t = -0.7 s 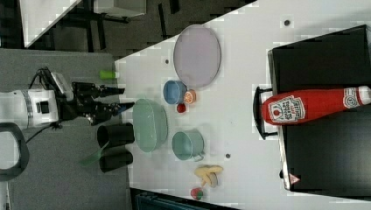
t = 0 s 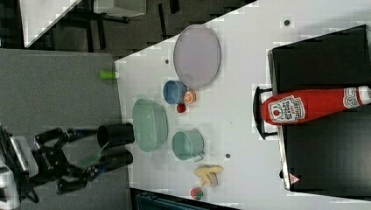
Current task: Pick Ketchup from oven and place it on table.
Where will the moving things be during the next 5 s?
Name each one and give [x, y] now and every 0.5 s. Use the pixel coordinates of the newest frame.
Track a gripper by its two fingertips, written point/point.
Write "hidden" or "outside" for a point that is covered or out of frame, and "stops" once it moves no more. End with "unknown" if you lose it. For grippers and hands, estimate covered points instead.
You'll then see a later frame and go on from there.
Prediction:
red plush ketchup bottle: [313, 106] [313, 106] [313, 106] [314, 106] [323, 109] [304, 106] [234, 94] [164, 82] [143, 84] [174, 101] [200, 110]
black two-finger gripper: [97, 132]/[104, 168] [161, 113]/[166, 154] [225, 95]/[228, 139] [282, 80]/[282, 126] [289, 87]/[288, 124] [271, 90]/[271, 120] [209, 85]/[214, 113] [147, 80]/[157, 106] [130, 87]/[141, 109] [162, 106]/[170, 123] [187, 115]/[195, 129]

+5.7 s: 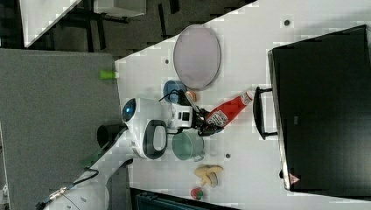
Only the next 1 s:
red plush ketchup bottle: [228, 111] [234, 126] [234, 126]
black two-finger gripper: [215, 115]/[223, 129] [207, 109]/[217, 128] [159, 90]/[173, 111]

